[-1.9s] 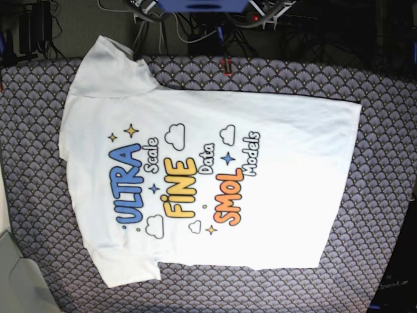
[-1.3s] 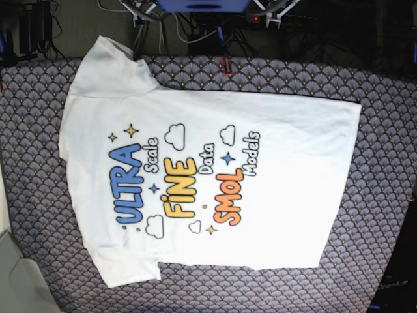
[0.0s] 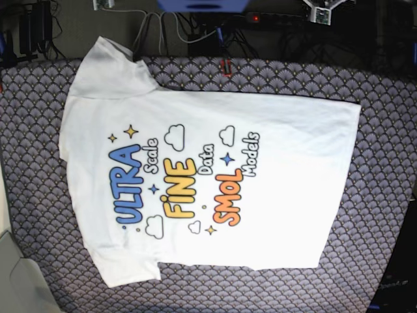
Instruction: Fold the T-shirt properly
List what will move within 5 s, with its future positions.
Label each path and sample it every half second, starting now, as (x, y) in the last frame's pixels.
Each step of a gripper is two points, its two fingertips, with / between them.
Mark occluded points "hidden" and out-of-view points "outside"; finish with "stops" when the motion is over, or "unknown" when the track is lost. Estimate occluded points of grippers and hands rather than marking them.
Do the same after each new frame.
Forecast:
robot's left gripper: (306, 18)/(306, 18) (351, 64)/(336, 65) (355, 80)/(339, 81) (355, 81)/(340, 83) (355, 81)/(339, 83) (355, 81)/(339, 83) (355, 81)/(339, 83) (357, 99)/(341, 101) (357, 100)/(341, 102) (374, 94)/(359, 99) (370, 105)/(356, 111)
robot's right gripper: outside (98, 40)/(90, 41) (74, 66)/(60, 68) (65, 59)/(52, 60) (77, 72)/(62, 75) (90, 66)/(76, 68) (93, 67)/(84, 69) (91, 71)/(89, 71) (83, 79)/(82, 79) stops

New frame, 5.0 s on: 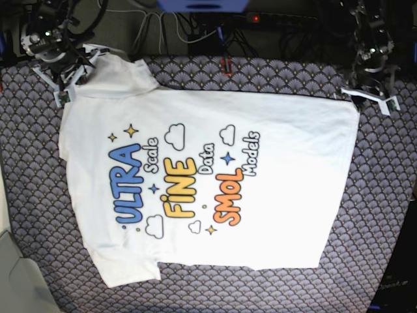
white printed T-shirt: (199, 173) (199, 173) (199, 173) (198, 183) (198, 192) (197, 198) (197, 204) (197, 207) (197, 208) stops
robot's left gripper: (370, 105)/(356, 111) (359, 110)/(345, 116) (353, 112)/(353, 112) (352, 119)/(351, 119) (348, 144)/(347, 144) (348, 177)/(347, 177) (340, 187)/(339, 187) (347, 209)/(346, 209) (346, 195)/(345, 195) (348, 206)/(347, 206) (353, 214)/(350, 215)
robot's right gripper: (84, 80)/(83, 80) (82, 80)/(81, 80) (82, 80)/(81, 80) (77, 96)/(75, 96) (61, 130)/(60, 130) (71, 165)/(70, 166) (74, 191)/(73, 191) (79, 203)/(78, 204) (81, 205)/(80, 206) (79, 210)/(78, 210) (79, 215)/(78, 216)

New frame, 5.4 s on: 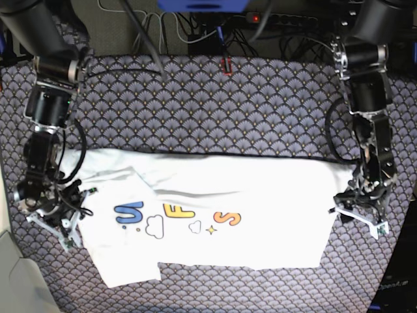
white printed T-shirt: (199, 211) (200, 211) (201, 211) (202, 211) (202, 211) (202, 209) (201, 203) (200, 191) (198, 170) (196, 152) (198, 144)
robot's left gripper: (362, 213)/(342, 220) (356, 182)/(337, 189) (350, 172)/(332, 178) (343, 176)/(341, 176) (343, 176)/(341, 176) (343, 176)/(341, 176) (342, 171)/(340, 171) (341, 151)/(339, 152) (344, 125)/(342, 125) (354, 110)/(352, 110) (353, 99)/(351, 99)
robot's right gripper: (83, 213)/(73, 217) (76, 188)/(63, 194) (71, 181)/(59, 188) (62, 166)/(49, 172) (75, 155)/(63, 160) (73, 160)/(68, 161) (63, 156)/(62, 157) (57, 137)/(55, 138) (60, 105)/(59, 106) (42, 96)/(41, 96) (49, 84)/(48, 84)

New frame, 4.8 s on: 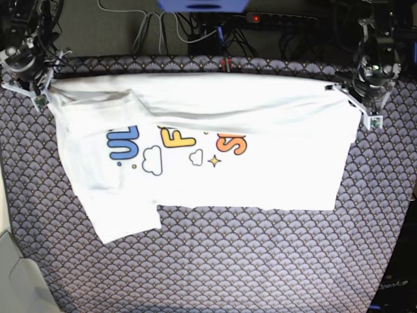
robot's left gripper: (353, 103)/(351, 103) (357, 99)/(349, 99) (378, 98)/(350, 100) (391, 118)/(362, 121) (401, 175)/(372, 182) (368, 193)/(340, 198) (370, 202)/(342, 206) (370, 202)/(341, 206) (369, 200)/(341, 204) (366, 196)/(339, 201) (345, 197)/(318, 200)
robot's right gripper: (46, 87)/(45, 88) (52, 80)/(43, 85) (40, 78)/(23, 85) (34, 80)/(18, 87) (37, 150)/(20, 157) (72, 188)/(56, 195) (92, 186)/(77, 192) (87, 189)/(72, 195) (86, 181)/(72, 187) (84, 182)/(82, 183) (84, 182)/(82, 183)

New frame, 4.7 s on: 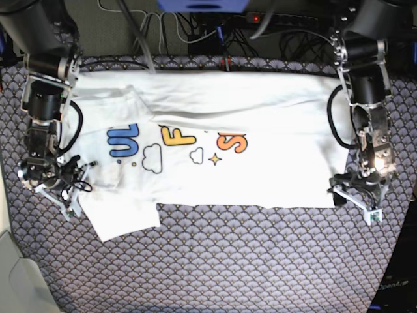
white printed T-shirt: (197, 143) (197, 143) (197, 143) (197, 143) (197, 142) (199, 139) (202, 128) (202, 125) (201, 119) (200, 112) (199, 110)
robot's left gripper: (364, 198)/(337, 203) (344, 197)/(317, 200) (343, 197)/(317, 201) (329, 199)/(328, 199) (331, 194)/(330, 194) (332, 187)/(330, 187) (350, 180)/(348, 180) (353, 181)/(352, 181) (349, 166)/(348, 166) (358, 148)/(357, 148) (357, 138)/(356, 138)
robot's right gripper: (83, 182)/(82, 183) (84, 182)/(83, 182) (84, 181)/(83, 182) (84, 181)/(83, 182) (83, 181)/(82, 182) (72, 173)/(71, 174) (70, 169)/(68, 170) (65, 153)/(64, 154) (52, 141)/(50, 141) (57, 123)/(56, 124) (58, 114)/(57, 114)

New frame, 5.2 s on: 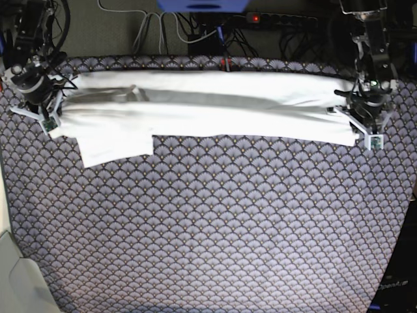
robot's left gripper: (356, 131)/(354, 131) (369, 126)/(345, 127) stops
robot's right gripper: (59, 114)/(57, 114) (62, 103)/(49, 110) (53, 111)/(40, 119) (51, 111)/(38, 119) (72, 161)/(58, 169) (96, 162)/(82, 169) (96, 162)/(83, 167) (95, 163)/(82, 168) (92, 162)/(91, 162) (81, 155)/(79, 155) (71, 136)/(70, 137)

